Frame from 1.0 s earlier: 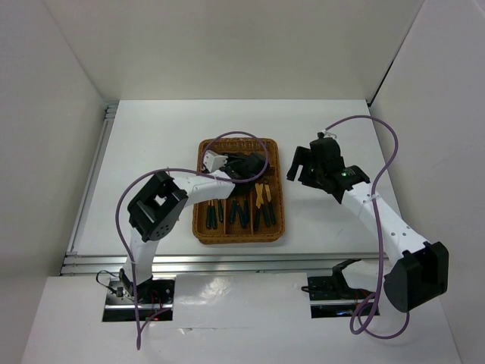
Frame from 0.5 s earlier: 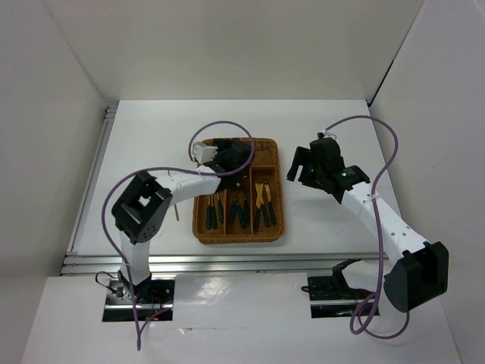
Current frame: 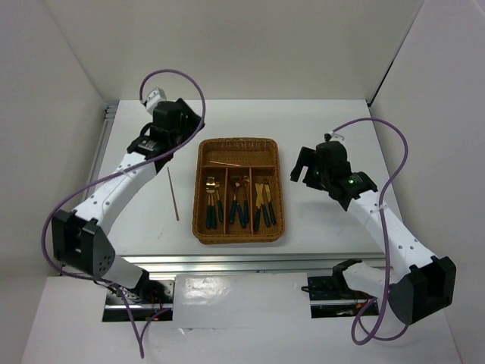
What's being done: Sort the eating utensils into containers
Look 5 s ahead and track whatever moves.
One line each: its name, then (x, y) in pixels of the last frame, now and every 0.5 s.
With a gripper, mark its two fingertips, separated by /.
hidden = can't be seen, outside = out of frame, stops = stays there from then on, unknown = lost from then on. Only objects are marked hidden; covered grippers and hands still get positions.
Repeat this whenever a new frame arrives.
copper chopstick: (173, 194) (173, 194) (173, 194) (173, 194) (173, 194) (173, 194) (174, 188) (178, 171) (202, 161) (224, 156) (234, 156)
robot's left gripper: (187, 131)/(202, 119) (159, 190)/(177, 181) (162, 203)/(177, 197) (163, 203)/(176, 198) (166, 204)/(177, 200) (172, 197)/(175, 196) (172, 196)/(173, 195) (176, 174)/(178, 173) (204, 158)/(205, 158) (225, 160)/(225, 159) (237, 159)/(237, 158)

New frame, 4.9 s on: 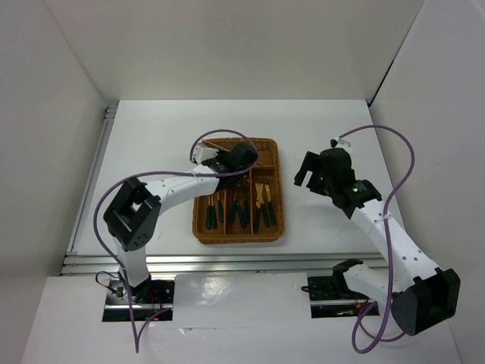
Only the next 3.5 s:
copper chopstick: (233, 154) (238, 164) (238, 165) (241, 161) (242, 152) stops
robot's left gripper: (236, 156)/(236, 155) (239, 170)/(240, 169) (235, 174)/(240, 167) (239, 166)/(241, 161) (245, 155)/(246, 153) (245, 156)/(247, 148) (205, 124)/(212, 109) (171, 163)/(191, 156)
robot's right gripper: (297, 177)/(320, 185) (294, 179)/(317, 187) (293, 180)/(316, 187) (292, 180)/(316, 188) (292, 180)/(315, 188) (292, 180)/(315, 188) (294, 177)/(318, 185) (298, 159)/(323, 167)

